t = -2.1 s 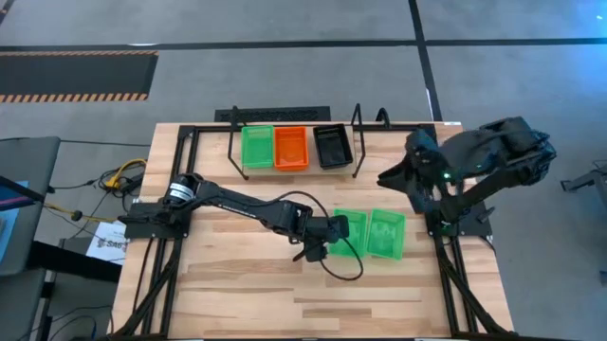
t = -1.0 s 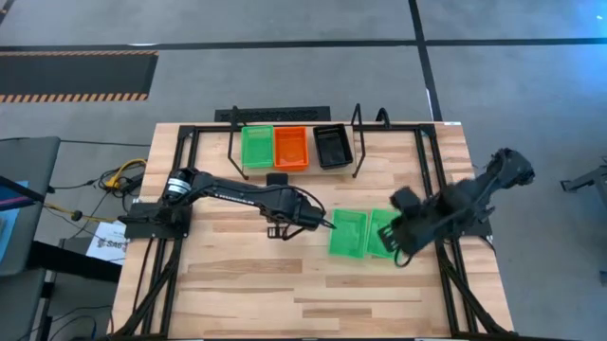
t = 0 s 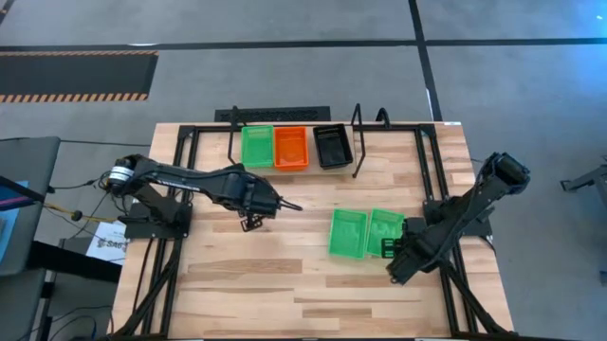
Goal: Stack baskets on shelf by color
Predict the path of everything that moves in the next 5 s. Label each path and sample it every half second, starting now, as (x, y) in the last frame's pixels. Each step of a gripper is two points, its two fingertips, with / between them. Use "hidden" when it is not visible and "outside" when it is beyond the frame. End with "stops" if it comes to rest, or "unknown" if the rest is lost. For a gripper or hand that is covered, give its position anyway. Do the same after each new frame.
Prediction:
green plastic basket: (386, 234) (386, 234) (375, 210) (364, 186) (354, 168) (348, 157) (347, 141) (335, 144) (316, 147) (287, 144) (259, 141)
robot's left gripper: (246, 193)/(249, 201) (252, 193)/(255, 201) (266, 192)/(271, 200) (294, 190)/(301, 196) (310, 171)/(317, 177) (324, 161)/(331, 168) (324, 155)/(332, 163) (316, 135)/(325, 142) (318, 136)/(318, 136) (260, 140)/(260, 140) (248, 134)/(248, 134)
robot's right gripper: (403, 249)/(417, 250) (393, 243)/(403, 244) (403, 231)/(403, 231) (378, 179)/(378, 179) (374, 154)/(374, 154) (368, 148)/(368, 148) (370, 130)/(370, 130) (348, 146)/(348, 146) (344, 153)/(352, 146) (371, 156)/(386, 135) (367, 157)/(381, 139)

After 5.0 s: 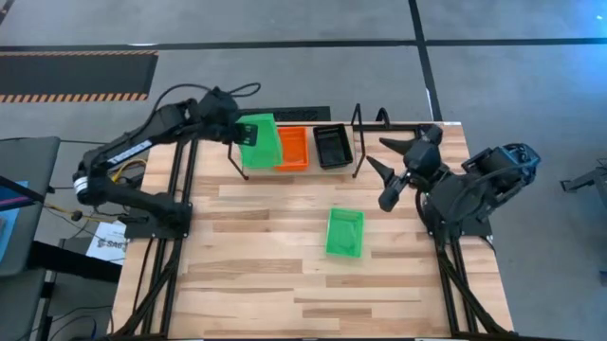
robot's left gripper: (248, 134)/(248, 134) (248, 142)/(248, 142) (243, 139)/(243, 139) (244, 137)/(244, 137) (246, 138)/(246, 138) (254, 145)/(254, 145) (252, 141)/(255, 142) (253, 127)/(263, 129) (259, 141)/(267, 145) (248, 152)/(258, 160) (230, 180)/(240, 189)
robot's right gripper: (367, 157)/(381, 139) (363, 168)/(376, 152) (362, 168)/(375, 153) (362, 168)/(375, 152) (363, 168)/(376, 152) (363, 169)/(376, 153) (363, 169)/(376, 153) (364, 170)/(377, 154) (366, 170)/(379, 153) (366, 158)/(379, 143) (315, 137)/(315, 137)

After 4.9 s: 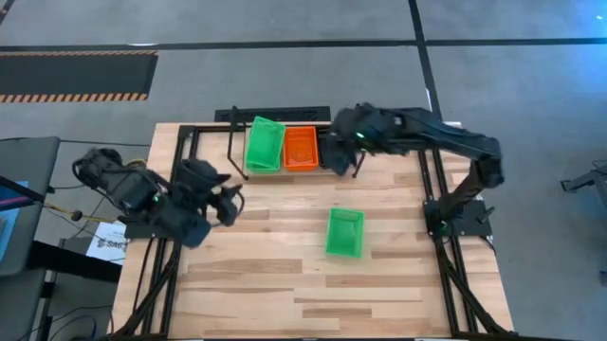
robot's left gripper: (230, 174)/(240, 183) (225, 193)/(231, 202) (218, 190)/(224, 199) (219, 185)/(225, 194) (219, 181)/(226, 190) (223, 150)/(225, 151) (251, 132)/(251, 132) (253, 145)/(253, 145) (254, 153)/(254, 153) (259, 163)/(259, 163) (244, 176)/(244, 176)
robot's right gripper: (331, 136)/(332, 135) (267, 171)/(267, 171) (261, 178)/(261, 176) (259, 172)/(262, 165) (257, 169)/(261, 156) (293, 147)/(293, 147) (327, 162)/(327, 162) (326, 171)/(326, 170) (325, 166)/(325, 165) (356, 174)/(356, 174) (365, 218)/(367, 216)

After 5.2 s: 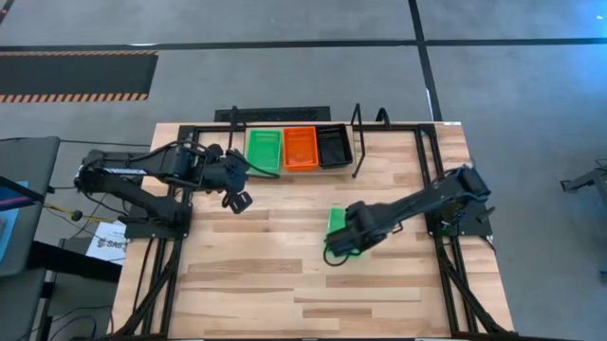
green plastic basket: (345, 232) (341, 232) (324, 232) (304, 226) (283, 220) (282, 224) stops
robot's left gripper: (244, 178)/(244, 178) (245, 182)/(245, 182) (245, 183)/(245, 183) (243, 183)/(243, 183) (239, 182)/(239, 182) (239, 181)/(239, 181) (239, 182)/(239, 182) (239, 182)/(239, 182) (232, 191)/(232, 191) (252, 216)/(252, 216) (259, 209)/(259, 209)
robot's right gripper: (364, 238)/(372, 234) (354, 242)/(369, 237) (337, 241)/(344, 237) (297, 205)/(297, 205) (289, 208)/(289, 208) (292, 220)/(292, 219) (290, 223)/(293, 217) (284, 218)/(290, 209) (302, 189)/(308, 180) (338, 178)/(346, 170) (343, 188)/(351, 179)

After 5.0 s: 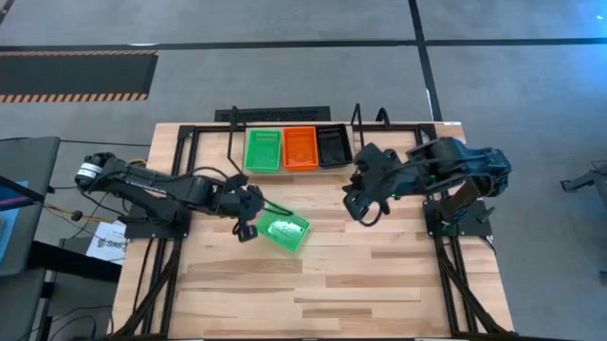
green plastic basket: (283, 227) (283, 227) (283, 227) (283, 227) (280, 216) (269, 162) (265, 143) (265, 143) (265, 131) (266, 141) (263, 146)
robot's left gripper: (259, 210)/(259, 210) (272, 204)/(272, 204) (276, 226)/(274, 234) (273, 236)/(270, 243) (268, 234)/(267, 236) (263, 187)/(263, 187) (268, 169)/(268, 169) (270, 168)/(270, 168) (271, 148)/(271, 148) (282, 159)/(282, 159) (280, 154)/(280, 154)
robot's right gripper: (343, 189)/(351, 179) (329, 193)/(336, 183) (350, 188)/(355, 178) (380, 165)/(384, 156) (377, 167)/(381, 158) (376, 168)/(380, 159) (376, 164)/(380, 154) (400, 107)/(402, 105) (440, 73)/(441, 72) (486, 53)/(486, 53) (513, 55)/(513, 55)

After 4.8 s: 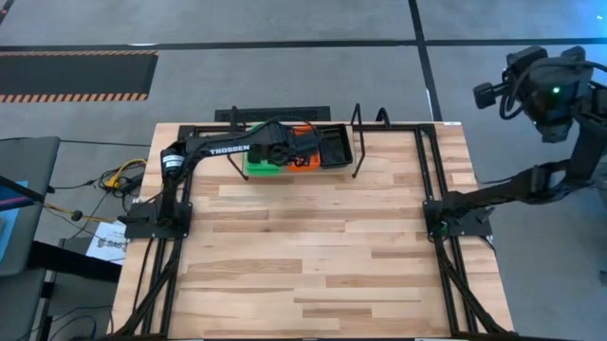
robot's left gripper: (280, 158)/(280, 158) (276, 151)/(276, 151) (271, 154)/(271, 154) (268, 158)/(268, 158) (271, 155)/(271, 155) (273, 163)/(273, 163) (276, 163)/(278, 163) (279, 148)/(289, 150) (270, 122)/(281, 127) (246, 124)/(255, 134) (210, 151)/(211, 153)
robot's right gripper: (505, 54)/(506, 54) (514, 60)/(514, 60) (503, 70)/(503, 70) (511, 74)/(511, 74) (508, 74)/(508, 74) (508, 74)/(508, 74) (499, 75)/(499, 75) (498, 75)/(498, 75) (450, 98)/(450, 98) (343, 144)/(343, 144) (285, 191)/(285, 191)

